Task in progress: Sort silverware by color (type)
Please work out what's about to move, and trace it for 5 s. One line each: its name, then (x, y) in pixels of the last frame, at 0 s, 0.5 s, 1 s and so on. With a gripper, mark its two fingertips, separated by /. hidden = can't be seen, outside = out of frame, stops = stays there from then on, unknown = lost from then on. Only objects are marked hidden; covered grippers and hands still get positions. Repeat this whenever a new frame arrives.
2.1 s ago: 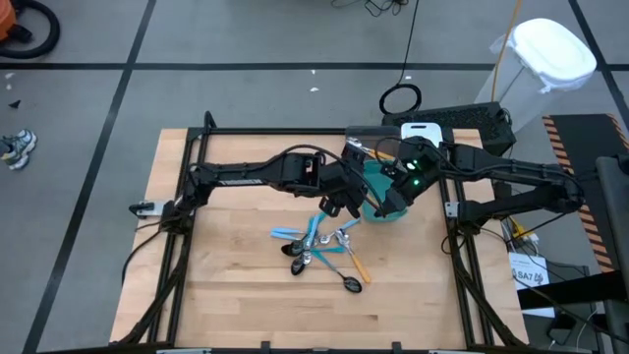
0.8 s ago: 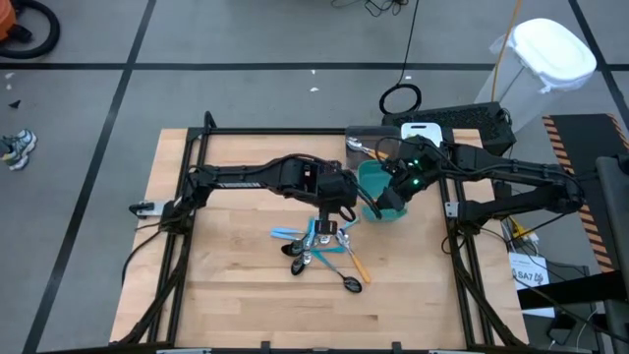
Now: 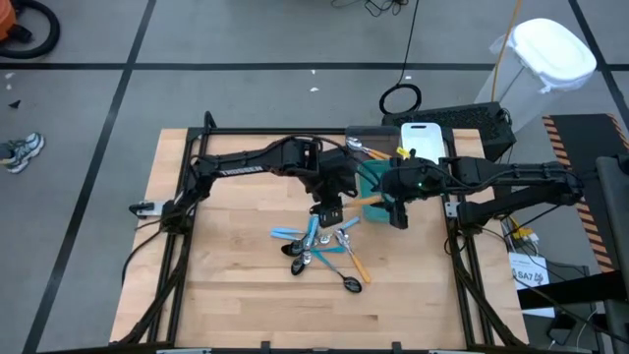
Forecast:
wooden-handled spoon: (349, 205) (344, 202) (345, 204) (347, 206) (354, 201) (364, 187) (373, 173) (383, 161) (389, 155) (396, 148) (387, 144)
robot's left gripper: (340, 209)/(340, 211) (339, 208)/(339, 209) (339, 207)/(339, 208) (339, 210)/(339, 211) (338, 193)/(342, 208) (335, 182)/(339, 197) (342, 176)/(346, 192) (348, 203)/(352, 220) (363, 201)/(369, 216) (363, 184)/(368, 200) (352, 177)/(355, 187)
robot's right gripper: (370, 204)/(371, 191) (365, 200)/(366, 190) (363, 208)/(364, 199) (364, 210)/(364, 206) (375, 209)/(376, 205) (385, 198)/(386, 194) (397, 181)/(398, 176) (402, 172)/(403, 168) (411, 165)/(413, 161) (413, 159)/(415, 155) (412, 151)/(414, 146)

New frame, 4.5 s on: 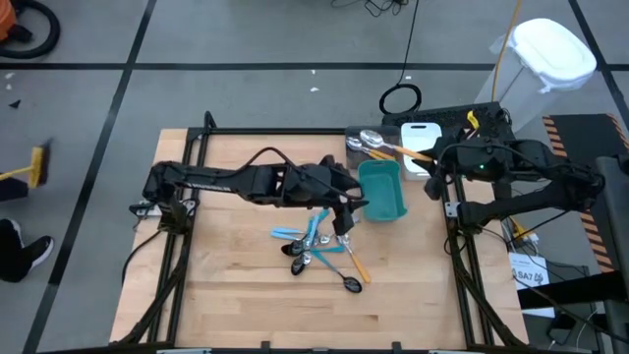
wooden-handled spoon: (396, 148) (387, 144) (377, 140) (377, 138) (375, 141) (373, 142) (371, 143) (369, 145) (369, 150) stops
robot's left gripper: (363, 184)/(368, 200) (352, 177)/(355, 187) (361, 184)/(364, 189) (364, 193)/(366, 197) (361, 204)/(363, 208) (354, 191)/(356, 196) (352, 186)/(354, 190) (351, 184)/(354, 189) (352, 187)/(354, 191) (348, 191)/(350, 196) (331, 210)/(332, 214)
robot's right gripper: (413, 159)/(415, 155) (412, 151)/(414, 146) (397, 147)/(400, 142) (394, 143)/(395, 139) (391, 144)/(392, 141) (382, 143)/(383, 139) (380, 147)/(382, 143) (380, 147)/(382, 143) (382, 153)/(384, 149) (384, 149)/(387, 145) (391, 154)/(394, 151)

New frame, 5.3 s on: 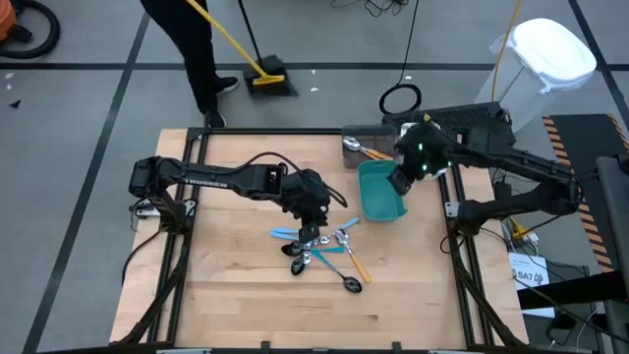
wooden-handled spoon: (353, 256) (353, 256) (353, 256) (353, 256) (353, 256) (353, 257) (356, 253) (359, 248) (368, 239) (375, 222) (375, 213)
robot's left gripper: (326, 221)/(327, 226) (319, 232)/(321, 244) (319, 234)/(321, 245) (303, 233)/(307, 244) (284, 228)/(287, 238) (285, 221)/(289, 232) (285, 218)/(289, 228) (285, 218)/(290, 228) (309, 226)/(313, 236) (330, 203)/(337, 208) (334, 195)/(342, 197)
robot's right gripper: (387, 179)/(391, 175) (377, 215)/(380, 210) (364, 239)/(367, 233) (350, 257)/(357, 249) (350, 259)/(360, 250) (352, 260)/(358, 253) (354, 257)/(356, 255) (358, 253)/(360, 251) (365, 249)/(366, 246) (375, 225)/(376, 222) (369, 214)/(370, 212)

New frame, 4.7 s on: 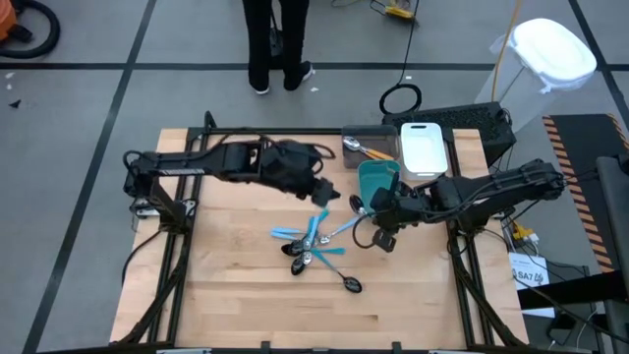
wooden-handled spoon: (375, 215) (374, 212) (372, 209) (371, 206) (374, 204) (379, 196) (382, 187) (381, 174) (380, 161) stops
robot's left gripper: (333, 191)/(340, 194) (340, 199)/(349, 201) (344, 189)/(353, 190) (346, 191)/(353, 191) (350, 193)/(351, 193) (360, 185)/(360, 185) (363, 171)/(363, 171) (357, 156)/(357, 156) (357, 143)/(357, 143) stops
robot's right gripper: (373, 220)/(374, 218) (367, 214)/(368, 211) (366, 210)/(368, 208) (364, 210)/(365, 208) (363, 210)/(365, 207) (367, 208)/(374, 197) (385, 191)/(393, 176) (392, 184)/(400, 168) (394, 180)/(402, 165) (395, 170)/(404, 157) (396, 179)/(407, 163)

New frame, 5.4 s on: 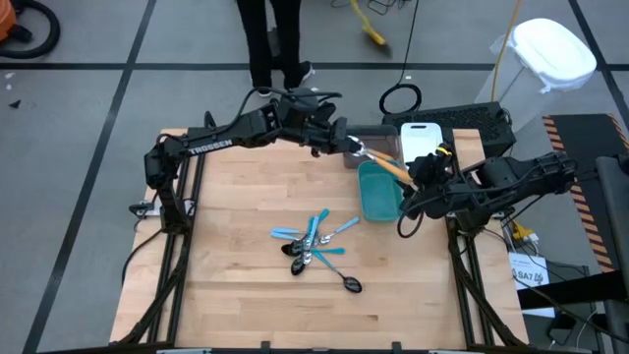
wooden-handled spoon: (381, 162) (381, 162) (381, 162) (380, 161) (379, 162) (379, 162) (378, 161) (375, 158) (374, 153) (380, 144) (382, 142)
robot's left gripper: (359, 148)/(360, 148) (360, 148)/(360, 148) (360, 148)/(360, 148) (359, 149)/(359, 149) (359, 150)/(359, 149) (358, 152)/(359, 151) (348, 132)/(355, 133) (309, 127)/(316, 135) (325, 154)/(326, 168) (352, 168)/(354, 179) (381, 183)/(385, 193)
robot's right gripper: (396, 178)/(406, 163) (397, 178)/(407, 163) (400, 173)/(403, 168) (396, 175)/(402, 166) (395, 173)/(398, 169) (395, 174)/(398, 169) (395, 173)/(398, 168) (398, 171)/(401, 166) (397, 162)/(399, 157) (402, 145)/(403, 140) (402, 150)/(403, 146)

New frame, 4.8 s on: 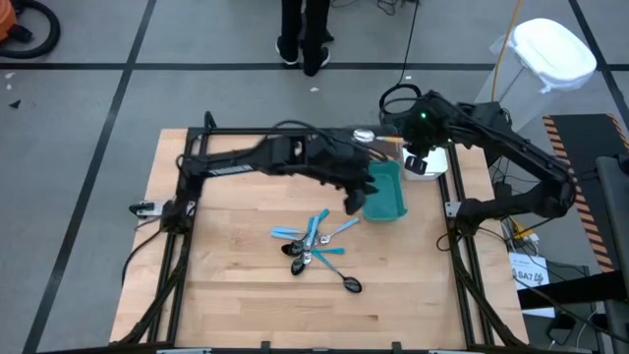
wooden-handled spoon: (384, 139) (379, 147) (378, 148) (378, 149) (373, 149) (371, 147) (371, 145) (368, 144) (367, 148) stops
robot's left gripper: (375, 181)/(378, 191) (376, 191)/(380, 200) (341, 198)/(343, 205) (311, 204)/(312, 210) (271, 183)/(274, 187) (269, 177)/(272, 182) (279, 178)/(282, 182) (281, 180)/(284, 184) (281, 181)/(284, 185) (283, 187)/(286, 191) (285, 199)/(288, 204)
robot's right gripper: (403, 145)/(404, 141) (400, 154)/(402, 150) (400, 155)/(402, 151) (399, 156)/(400, 153) (388, 153)/(389, 149) (383, 150)/(385, 147) (384, 146)/(386, 142) (381, 149)/(383, 146) (380, 149)/(383, 145) (377, 150)/(380, 146) (368, 173)/(371, 168)

